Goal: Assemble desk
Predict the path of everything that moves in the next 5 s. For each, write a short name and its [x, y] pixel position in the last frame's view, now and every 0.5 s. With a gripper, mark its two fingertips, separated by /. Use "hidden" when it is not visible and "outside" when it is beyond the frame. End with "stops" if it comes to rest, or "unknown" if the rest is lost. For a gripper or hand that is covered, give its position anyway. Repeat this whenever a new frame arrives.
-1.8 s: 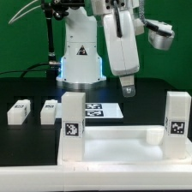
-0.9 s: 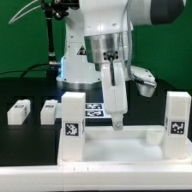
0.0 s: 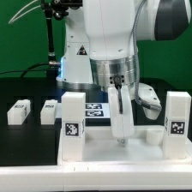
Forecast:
white desk top with two attached legs: [124, 143] [124, 144] [124, 144] [122, 143] [116, 139] [115, 135] [124, 133] [124, 132] [115, 132] [101, 131] [95, 131]
gripper: [121, 128]/[124, 144] [122, 134]/[123, 137] [123, 134]/[123, 136] [122, 134]/[122, 136] [100, 129]/[103, 130] [91, 129]/[93, 130] [84, 130]/[87, 130] [78, 132]/[82, 132] [76, 139]/[79, 138] [77, 139]/[79, 137] [91, 143]/[91, 142]

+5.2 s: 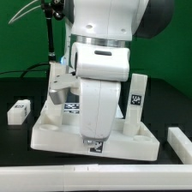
white desk top with two attached legs: [95, 132] [106, 135] [123, 138] [124, 140] [121, 140] stops
gripper: [89, 144]/[88, 142] [101, 148]/[100, 146] [121, 154]/[121, 152] [114, 160]/[113, 158] [113, 169]/[112, 150] [112, 170]/[111, 149] [87, 125]/[94, 107] [60, 109]/[85, 96] [23, 84]/[64, 79] [9, 81]/[55, 80] [10, 94]/[47, 92]

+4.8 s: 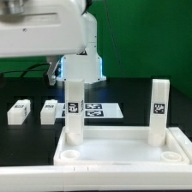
white desk leg: [49, 112] [49, 112] [49, 112] [49, 112] [49, 112] [49, 112] [49, 112] [49, 112] [49, 112] [49, 112] [54, 112]
gripper: [2, 85]/[45, 83] [13, 96]/[49, 94] [1, 102]/[31, 99] [6, 100]/[34, 97] [14, 104]/[39, 102] [18, 105]/[42, 104] [29, 107]/[53, 106] [32, 111]/[56, 110] [35, 114]/[59, 114] [38, 115]/[61, 115] [44, 115]/[55, 115]

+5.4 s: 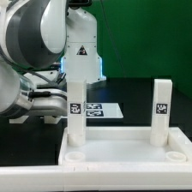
white desk leg: [54, 112] [57, 93] [68, 80] [94, 77] [89, 64] [103, 60] [116, 65] [141, 71] [162, 78] [164, 90] [166, 94]
gripper: [44, 115]/[55, 115] [43, 106]/[54, 106] [55, 71]/[67, 71] [85, 64]/[98, 64] [87, 35]/[102, 33] [90, 36]/[106, 33] [112, 30]/[130, 27] [124, 38]/[143, 37] [160, 37]/[180, 33] [157, 57]/[177, 54] [158, 58]/[178, 55]

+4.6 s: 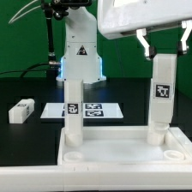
white desk leg: [164, 93] [167, 95] [175, 106] [179, 115] [179, 120] [180, 126] [179, 125] stops
gripper: [157, 57]/[177, 54] [164, 59]/[185, 57] [177, 68]/outside [173, 80]/outside [173, 84]/outside [176, 91]/outside [175, 90]/outside [163, 92]/outside [161, 92]/outside [147, 91]/[190, 89] [149, 83]/outside

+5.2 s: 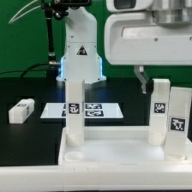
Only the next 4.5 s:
gripper: [153, 91]/outside [159, 100]/outside [172, 101]/[190, 104] [173, 102]/[186, 107] [184, 102]/[188, 106] [178, 99]/outside [172, 101]/outside [164, 104]/outside [175, 104]/outside [180, 104]/outside

